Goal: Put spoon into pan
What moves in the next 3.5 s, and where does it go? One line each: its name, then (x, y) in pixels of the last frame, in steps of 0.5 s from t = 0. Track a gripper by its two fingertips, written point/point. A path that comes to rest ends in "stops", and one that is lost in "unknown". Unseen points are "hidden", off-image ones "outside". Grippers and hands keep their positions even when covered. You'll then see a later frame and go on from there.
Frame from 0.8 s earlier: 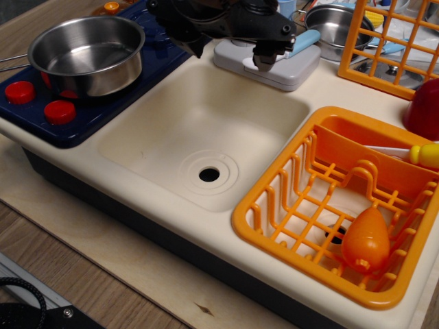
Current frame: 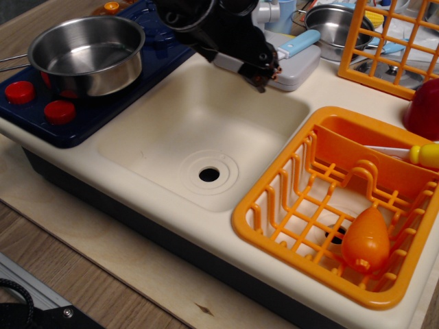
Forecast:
white spoon with blue handle: (283, 51) (283, 51) (283, 51) (281, 51) (269, 52) (249, 50) (197, 27) hidden
black robot gripper: (212, 60)/(261, 90) (223, 57)/(268, 84) (234, 61)/(268, 87) (247, 66)/(260, 82) (241, 69)/(249, 80) (224, 68)/(233, 78) (173, 47)/(182, 56) (113, 13)/(122, 22)

